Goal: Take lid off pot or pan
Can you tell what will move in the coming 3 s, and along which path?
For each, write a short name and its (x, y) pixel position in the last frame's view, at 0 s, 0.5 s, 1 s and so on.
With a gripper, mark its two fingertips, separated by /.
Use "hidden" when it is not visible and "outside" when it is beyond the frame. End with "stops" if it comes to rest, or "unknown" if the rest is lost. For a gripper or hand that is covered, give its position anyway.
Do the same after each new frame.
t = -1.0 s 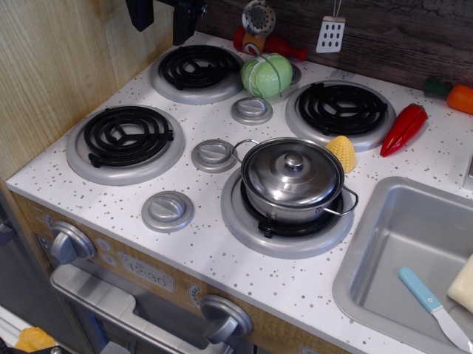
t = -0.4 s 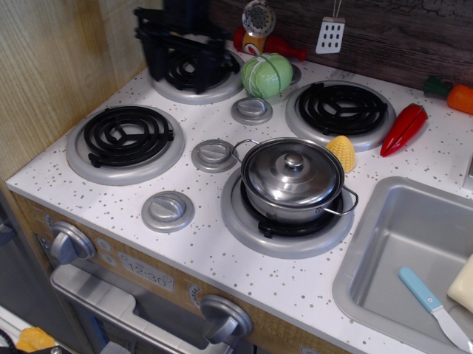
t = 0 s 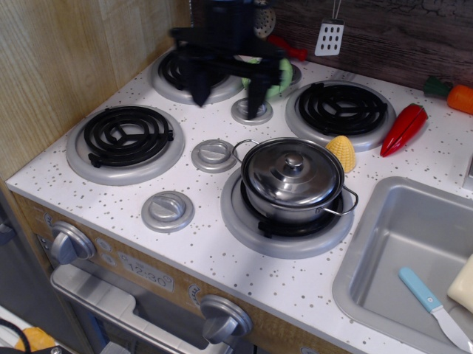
steel pot lid: (293, 173) (293, 173) (295, 173) (296, 171) (289, 150) (248, 111) (240, 111)
steel pot with handles: (293, 181) (293, 181) (295, 181) (298, 184) (296, 190) stops
black robot gripper: (200, 105)/(251, 119) (267, 142)/(320, 156) (273, 161)/(318, 173) (287, 162)/(308, 168) (282, 139)/(304, 145) (241, 98)/(260, 105) (233, 101)/(249, 108)

